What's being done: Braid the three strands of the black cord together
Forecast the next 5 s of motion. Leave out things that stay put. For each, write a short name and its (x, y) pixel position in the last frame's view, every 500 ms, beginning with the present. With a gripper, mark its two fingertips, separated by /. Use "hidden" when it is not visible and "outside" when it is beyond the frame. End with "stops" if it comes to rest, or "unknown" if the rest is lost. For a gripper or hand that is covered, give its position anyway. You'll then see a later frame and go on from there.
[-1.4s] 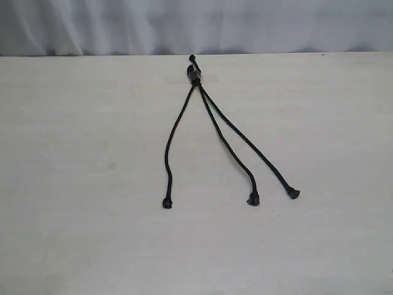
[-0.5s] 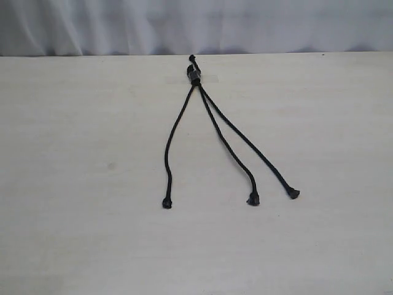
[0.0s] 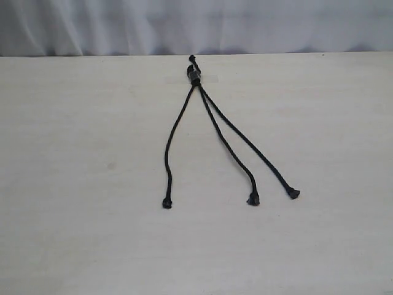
black three-strand cord: (217, 138) (217, 138) (217, 138) (217, 138) (217, 138) (216, 137) (201, 138) (197, 139) (196, 139) (203, 138) (210, 137)
robot's left gripper: outside outside (2, 139)/(2, 139) (18, 164)/(19, 164) (20, 153)/(20, 154) (36, 145)/(36, 145) (42, 141)/(42, 141) (43, 134)/(43, 134) (45, 139)/(45, 139) (72, 147)/(72, 147) (69, 156)/(69, 156)
robot's right gripper: outside outside (374, 142)/(377, 142) (298, 155)/(301, 155) (235, 176)/(254, 170) (245, 184)/(247, 183) (153, 166)/(156, 166) (124, 183)/(150, 173) (154, 183)/(177, 172) (166, 186)/(176, 181) (215, 157)/(217, 156)

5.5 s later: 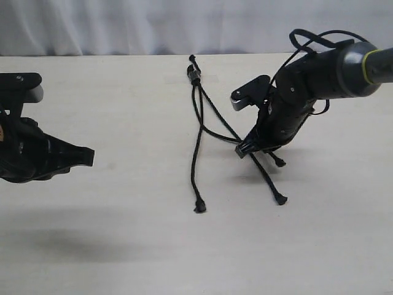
black three-strand cord: (217, 136) (210, 140) (208, 141) (207, 141) (205, 141) (200, 139) (201, 141) (202, 141) (202, 141) (202, 141) (202, 135)
robot's left gripper: (68, 165)/(68, 165) (72, 161)/(72, 161) (149, 167)/(150, 167) (221, 176)/(240, 183) (225, 179)/(226, 179) (174, 153)/(174, 154) (178, 171)/(185, 175) (172, 134)/(191, 145) (112, 116)/(128, 119) (115, 140)/(120, 140) (121, 132)/(126, 132)
robot's right gripper: (263, 150)/(265, 148) (233, 172)/(235, 171) (263, 133)/(280, 135) (282, 133)/(300, 137) (282, 131)/(300, 136) (282, 131)/(300, 136) (282, 131)/(300, 136) (271, 126)/(288, 129) (218, 157)/(236, 150) (200, 197)/(216, 187) (216, 161)/(218, 159)

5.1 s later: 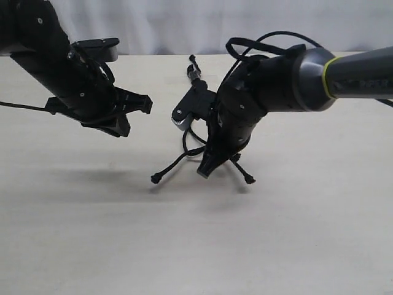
black three-strand cord: (201, 134) (202, 135) (201, 139) (200, 142) stops
robot's left gripper: (121, 132)/(126, 132) (122, 131)/(127, 132) (149, 168)/(154, 168) (177, 187)/(182, 187) (133, 145)/(138, 145) (25, 128)/(32, 129) outside outside outside outside outside
robot's right gripper: (220, 151)/(222, 149) (228, 152)/(230, 150) (218, 180)/(219, 178) (219, 192)/(223, 190) (247, 175)/(265, 167) (321, 167)/(324, 167) (369, 149)/(372, 148) outside outside outside outside

